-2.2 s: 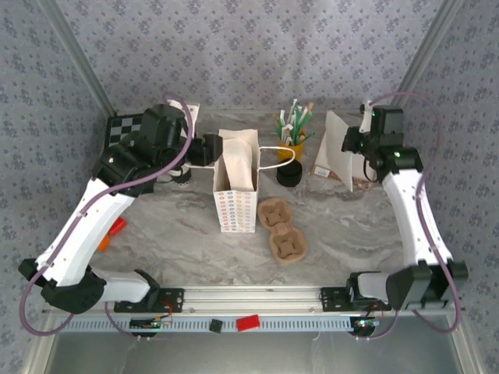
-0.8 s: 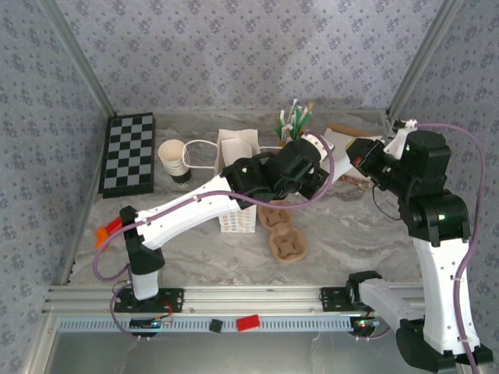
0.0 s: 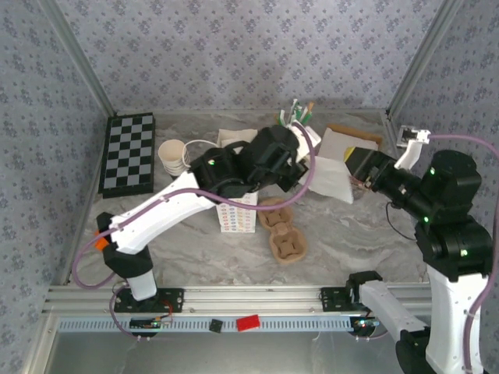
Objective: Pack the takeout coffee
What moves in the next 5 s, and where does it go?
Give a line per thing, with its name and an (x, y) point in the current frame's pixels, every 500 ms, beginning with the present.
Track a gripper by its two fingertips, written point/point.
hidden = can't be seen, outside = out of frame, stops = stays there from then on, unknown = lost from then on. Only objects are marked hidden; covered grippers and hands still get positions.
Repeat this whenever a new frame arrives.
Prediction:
white paper napkin: (328, 178) (275, 178) (272, 187) (264, 190) (256, 192) (249, 191) (246, 185) (240, 162) (234, 139) (233, 133) (239, 139)
robot's left gripper: (297, 155)/(297, 155) (266, 143)/(266, 143) (267, 151)/(267, 151) (248, 150)/(248, 150) (243, 158)/(243, 158) (249, 158)/(249, 158) (241, 154)/(241, 154) (171, 133)/(190, 139) (180, 161)/(197, 161) (197, 168)/(211, 167) (200, 172)/(209, 171)
robot's right gripper: (347, 149)/(357, 154) (313, 167)/(323, 160) (273, 193)/(285, 162) (273, 204)/(283, 165) (257, 201)/(263, 163) (248, 191)/(251, 165) (250, 175)/(250, 174) (267, 147)/(267, 147) (250, 129)/(250, 129) (246, 128)/(246, 128) (256, 144)/(257, 144)

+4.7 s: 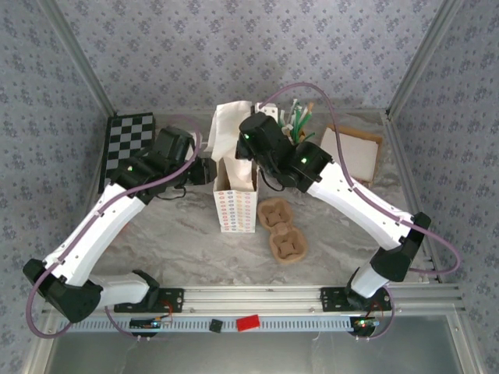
white paper napkin: (233, 135) (242, 143) (243, 148) (241, 152) (239, 156) (238, 160) (237, 164) (237, 163) (238, 161) stops
robot's left gripper: (199, 170)/(211, 169) (199, 173)/(208, 172) (199, 172)/(207, 171) (199, 173)/(207, 172) (199, 173)/(207, 172) (200, 172)/(207, 171) (200, 171)/(208, 170) (200, 170)/(208, 169) (196, 168)/(204, 167) (164, 163)/(178, 161) (94, 214)/(119, 196)
robot's right gripper: (247, 136)/(248, 136) (259, 147)/(259, 147) (259, 149)/(259, 149) (245, 163)/(255, 160) (242, 148)/(260, 143) (240, 143)/(246, 141) (241, 155)/(244, 154) (242, 148)/(248, 146) (241, 141)/(246, 139) (262, 122)/(282, 119) (351, 185)/(379, 195)

